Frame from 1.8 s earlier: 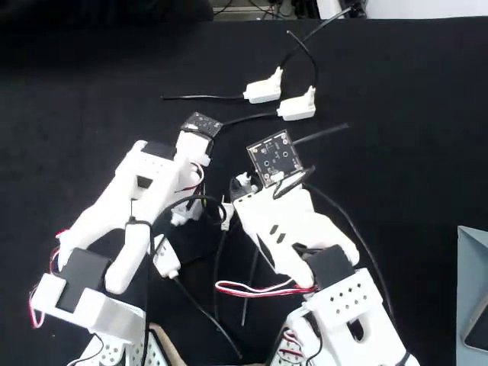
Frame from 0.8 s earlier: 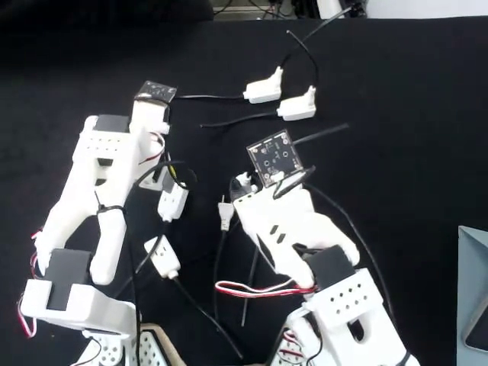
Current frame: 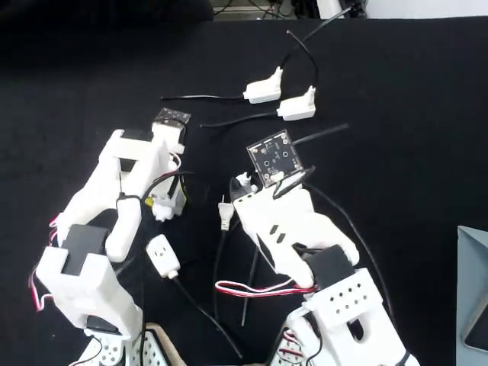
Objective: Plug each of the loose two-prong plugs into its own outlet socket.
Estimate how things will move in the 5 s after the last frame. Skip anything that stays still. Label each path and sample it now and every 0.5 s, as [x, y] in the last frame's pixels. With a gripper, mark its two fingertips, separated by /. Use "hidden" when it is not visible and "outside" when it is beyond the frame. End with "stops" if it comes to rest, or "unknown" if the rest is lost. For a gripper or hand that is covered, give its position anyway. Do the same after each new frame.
white outlet socket with black cord: [169, 203] [173, 199] [176, 202] [178, 202] [178, 201] [178, 201] [178, 201] [180, 208] stops
left gripper: [185, 203]/[152, 203] [187, 204]/[161, 195] [191, 205]/[166, 194] [154, 178]/[139, 173] [131, 183]/[120, 181] [114, 197]/[103, 197] [96, 212]/[87, 213] [96, 212]/[87, 213] [98, 213]/[89, 215] [106, 213]/[97, 214] [132, 211]/[122, 210]
right gripper: [236, 183]/[252, 181] [236, 183]/[252, 181] [236, 183]/[252, 181] [234, 190]/[249, 184] [219, 193]/[233, 184] [200, 193]/[214, 184] [182, 194]/[195, 183] [185, 198]/[197, 188] [185, 199]/[200, 187] [182, 202]/[201, 185] [206, 205]/[226, 188]

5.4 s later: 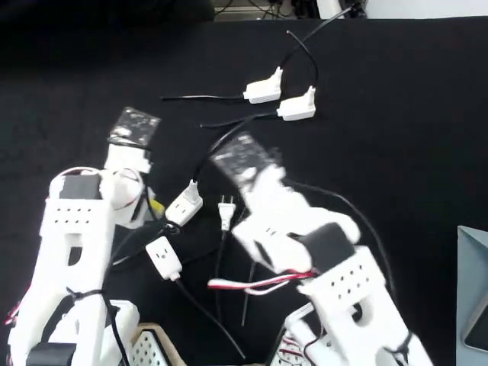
white outlet socket with black cord: [183, 207] [183, 207] [187, 206] [179, 202] [181, 178] [182, 154] [183, 139] stops
white two-prong plug with black cord: [191, 191] [191, 191] [197, 190] hidden hidden hidden hidden [187, 117] stops
left gripper: [162, 210]/[152, 206] [185, 206]/[172, 198] [195, 198]/[174, 188] [194, 210]/[165, 197] [194, 184]/[167, 172] [195, 158]/[169, 147] [194, 136]/[170, 128] [192, 119]/[168, 116] [169, 90]/[154, 88] [136, 159]/[127, 154] [112, 207]/[104, 206]
right gripper: [239, 207]/[258, 194] [262, 203]/[278, 195] [262, 203]/[278, 195] [262, 203]/[278, 195] [262, 203]/[278, 195] [262, 203]/[278, 195] [262, 203]/[278, 196] [262, 204]/[278, 197] [262, 206]/[278, 198] [259, 218]/[274, 209] [247, 240]/[262, 226]

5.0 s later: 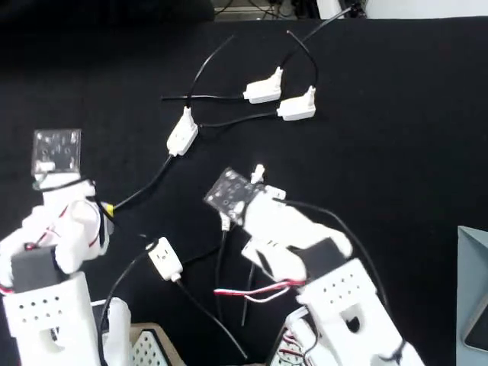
white two-prong plug with black cord: [226, 213] hidden hidden hidden hidden hidden hidden [262, 195] [311, 189] [343, 222] [349, 253]
left gripper: [112, 207]/[104, 206] [133, 216]/[125, 216] [151, 226]/[143, 228] [135, 227]/[126, 228] [125, 234]/[116, 235] [127, 245]/[119, 245] stops
right gripper: [247, 240]/[262, 226] [234, 241]/[249, 224] [223, 240]/[238, 222] [221, 234]/[237, 217] [219, 229]/[235, 213] [218, 225]/[234, 212] [226, 216]/[240, 206] [256, 195]/[270, 192] [305, 184]/[319, 191] [341, 197]/[357, 207] [345, 210]/[365, 212]

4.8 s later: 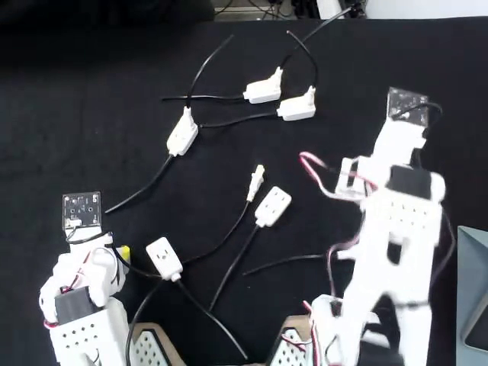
right gripper: [349, 200]/[371, 209] [338, 225]/[357, 218] [331, 245]/[348, 232] [325, 258]/[340, 244] [315, 255]/[331, 241] [309, 246]/[326, 233] [310, 241]/[327, 228] [308, 245]/[324, 233] [305, 249]/[317, 238] [300, 235]/[312, 226] [294, 217]/[307, 209]

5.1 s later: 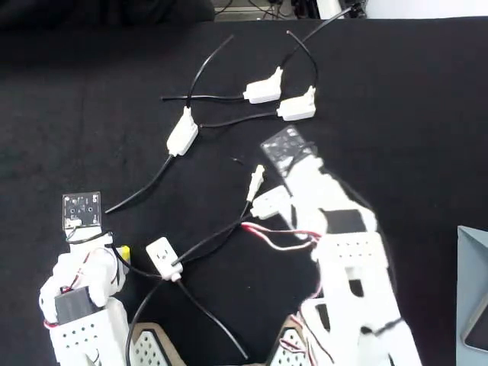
white two-prong plug with black cord: hidden hidden hidden hidden hidden [305, 206] [307, 205] [296, 206] [289, 206] [283, 206] [275, 204]
right gripper: [293, 213]/[307, 206] [287, 205]/[301, 197] [290, 203]/[303, 193] [294, 208]/[305, 197] [297, 212]/[308, 201] [300, 212]/[311, 201] [302, 210]/[314, 199] [290, 210]/[303, 201] [282, 210]/[296, 202] [275, 209]/[290, 202] [267, 208]/[283, 201]

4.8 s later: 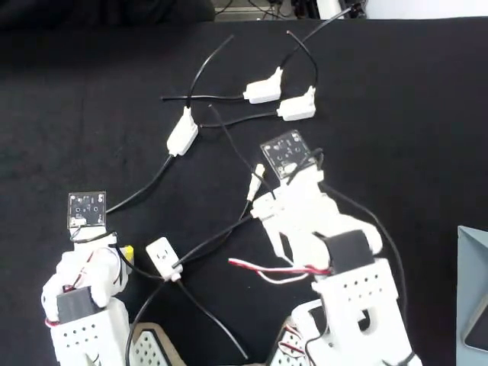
white two-prong plug with black cord: [279, 206] [270, 201] [259, 195] [229, 208] [199, 221] [188, 226] hidden [234, 207] [277, 191] [309, 184] [329, 181]
left gripper: [131, 246]/[123, 246] [127, 226]/[120, 227] [113, 194]/[107, 197] [131, 185]/[125, 187] [150, 175]/[143, 177] [176, 182]/[173, 178] [196, 188]/[191, 185] [148, 172]/[143, 170] [143, 183]/[138, 182] [192, 214]/[185, 210] [230, 230]/[221, 225]
right gripper: [271, 209]/[287, 202] [261, 206]/[278, 199] [250, 198]/[268, 194] [219, 211]/[235, 202] [188, 224]/[202, 211] [177, 230]/[191, 215] [189, 232]/[201, 220] [222, 207]/[242, 202] [266, 191]/[286, 189] [298, 183]/[317, 183] [319, 179]/[337, 182]

